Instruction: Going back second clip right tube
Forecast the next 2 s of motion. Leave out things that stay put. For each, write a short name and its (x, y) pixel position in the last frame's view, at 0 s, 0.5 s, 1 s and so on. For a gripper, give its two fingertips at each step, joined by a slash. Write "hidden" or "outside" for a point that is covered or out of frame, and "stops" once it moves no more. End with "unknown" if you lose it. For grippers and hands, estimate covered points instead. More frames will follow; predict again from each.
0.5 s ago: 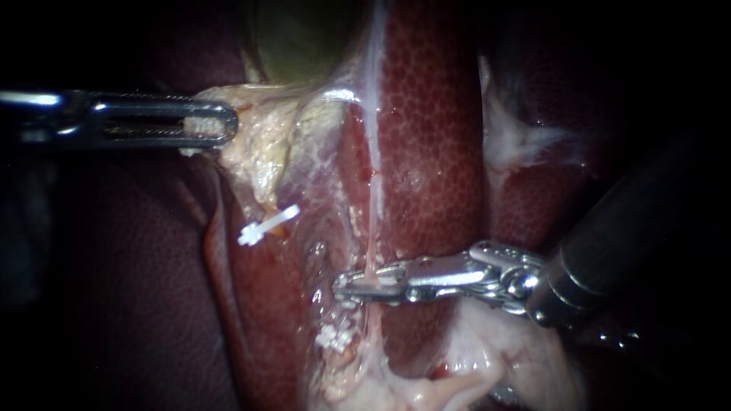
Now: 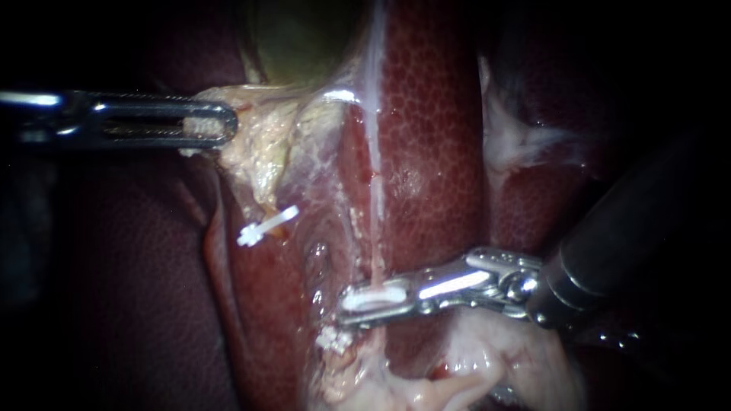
green gallbladder with pale neck: (286, 87) (286, 87) (286, 87) (293, 93) (302, 97)
left gripper: (236, 121)/(232, 131) (236, 122)/(232, 132) (236, 123)/(232, 134) (256, 134)/(251, 144) (279, 146)/(274, 156)
right gripper: (342, 301)/(343, 316) (365, 255)/(367, 305) (409, 223)/(410, 282) (432, 201)/(437, 269) (434, 200)/(441, 269)

